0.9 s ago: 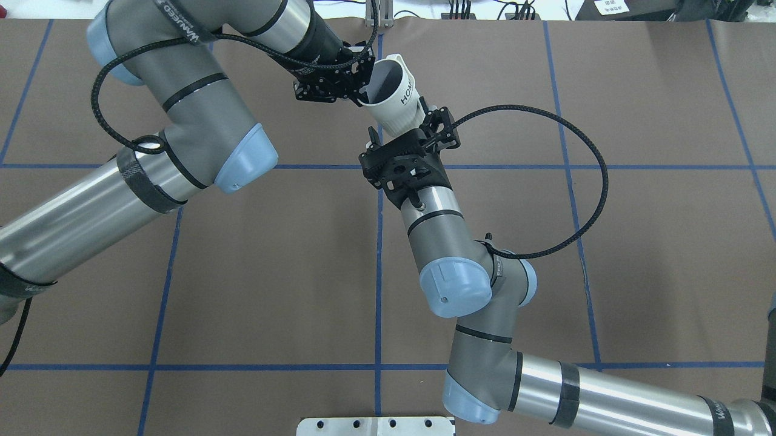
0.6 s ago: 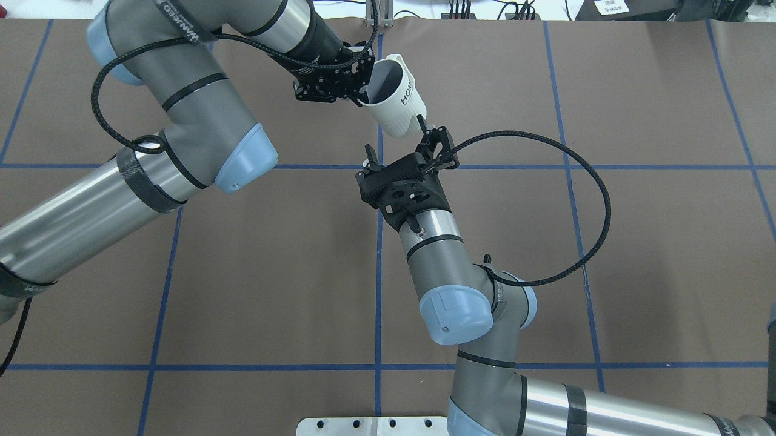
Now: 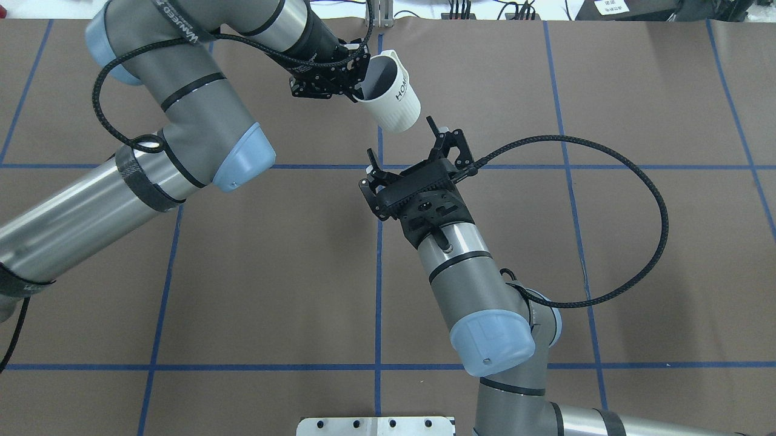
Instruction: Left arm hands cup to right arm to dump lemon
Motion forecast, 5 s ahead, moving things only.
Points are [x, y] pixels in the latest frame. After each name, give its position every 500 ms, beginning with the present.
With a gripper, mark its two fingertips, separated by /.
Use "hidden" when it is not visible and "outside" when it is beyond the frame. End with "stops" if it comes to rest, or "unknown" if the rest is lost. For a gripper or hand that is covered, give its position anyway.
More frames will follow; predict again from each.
white HOME mug: [389, 92] [362, 70] [318, 66] [287, 65] [216, 76] [142, 95] [62, 138] [50, 157] [63, 171] [73, 181] [82, 190]
robot's left gripper: [359, 96]/[361, 96] [336, 74]/[338, 73] [289, 66]/[290, 66] [246, 70]/[248, 69] [166, 80]/[167, 80] [87, 105]/[89, 105] [30, 140]/[31, 140] [25, 151]/[27, 151] [51, 171]/[53, 171] [64, 180]/[66, 180] [50, 170]/[83, 178]
robot's right gripper: [374, 151]/[427, 122] [384, 129]/[438, 99] [413, 91]/[465, 59] [458, 44]/[510, 16] [506, 38]/[559, 17] [598, 17]/[650, 4] [718, 14]/outside outside outside stops

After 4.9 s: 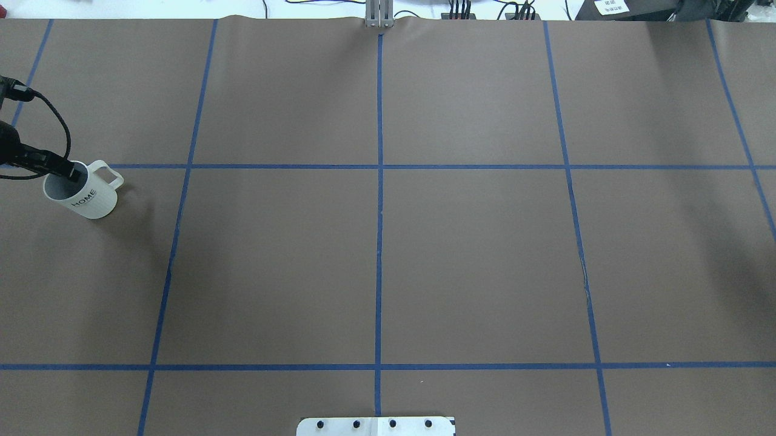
robot's left gripper: [54, 172]/[82, 179] [7, 146]/[50, 156] outside outside outside outside outside outside stops

